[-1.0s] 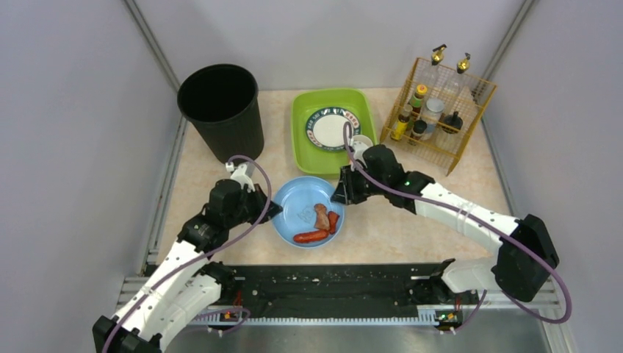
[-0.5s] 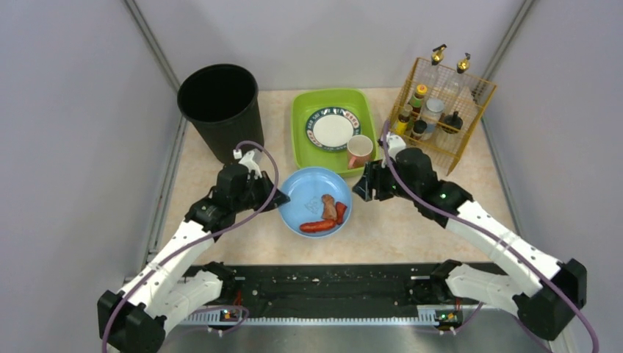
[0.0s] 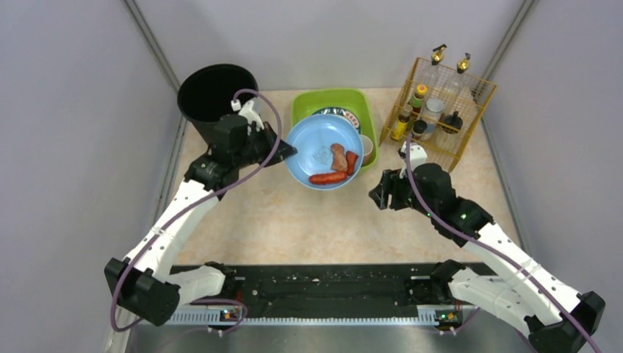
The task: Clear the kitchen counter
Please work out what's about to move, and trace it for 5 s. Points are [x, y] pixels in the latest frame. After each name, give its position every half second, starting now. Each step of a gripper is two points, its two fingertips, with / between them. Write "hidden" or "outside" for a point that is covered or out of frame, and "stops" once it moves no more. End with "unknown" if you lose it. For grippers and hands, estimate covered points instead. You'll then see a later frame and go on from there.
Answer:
blue plate: [324, 151] [275, 111] [226, 71] [196, 74] [182, 82] [181, 74] [181, 66] [188, 55] [192, 42] [235, 53] [294, 79]
long red sausage: [328, 178] [287, 133] [245, 88] [220, 91] [205, 99] hidden hidden hidden hidden hidden hidden
brown meat piece: [339, 158] [290, 114] [241, 71] [212, 75] [195, 85] hidden hidden hidden hidden hidden hidden
short red sausage piece: [351, 162] [302, 114] [253, 67] [224, 70] [205, 81] hidden hidden hidden hidden hidden hidden
robot's left gripper: [293, 150]/[294, 149] [253, 96]/[253, 96] [199, 87]/[200, 86] [171, 91]/[171, 91] [156, 96]/[156, 95] [167, 84]/[167, 84] [174, 79]/[174, 78] [186, 67]/[187, 67] [180, 58]/[181, 58] [202, 62]/[203, 61] [264, 84]/[264, 84]
robot's right gripper: [371, 192]/[387, 189] [368, 202]/[382, 198] [365, 205]/[379, 201] [364, 207]/[378, 202] [364, 208]/[377, 203] [363, 213]/[376, 209] [362, 215]/[374, 211] [361, 216]/[373, 211] [362, 216]/[374, 211] [362, 209]/[374, 204] [362, 193]/[375, 187]

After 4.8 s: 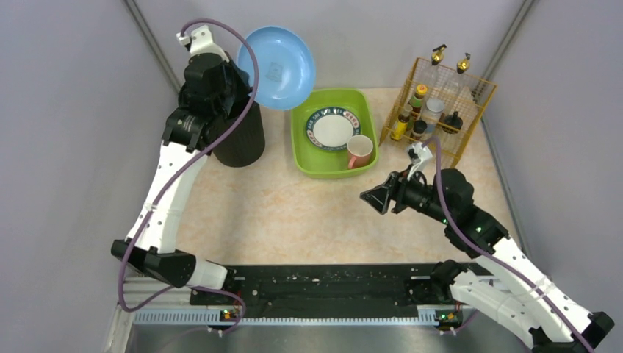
blue plate: [276, 68] [330, 101] [335, 101] [335, 112] [334, 120] [336, 122] stops
robot's left gripper: [244, 75]/[244, 75] [299, 103]/[300, 102] [309, 104]/[309, 103] [310, 113]/[310, 113] [309, 123]/[309, 122] [305, 129]/[315, 123] [296, 132]/[315, 125] [284, 131]/[311, 125] [280, 161]/[305, 158] [259, 171]/[285, 171] [240, 178]/[269, 181]
robot's right gripper: [362, 193]/[374, 187] [365, 194]/[378, 188] [371, 198]/[384, 191] [375, 200]/[388, 193] [375, 202]/[389, 195] [374, 203]/[388, 197] [370, 202]/[385, 196] [363, 199]/[386, 191] [374, 179]/[401, 176] [388, 169]/[419, 173] [384, 174]/[414, 176]

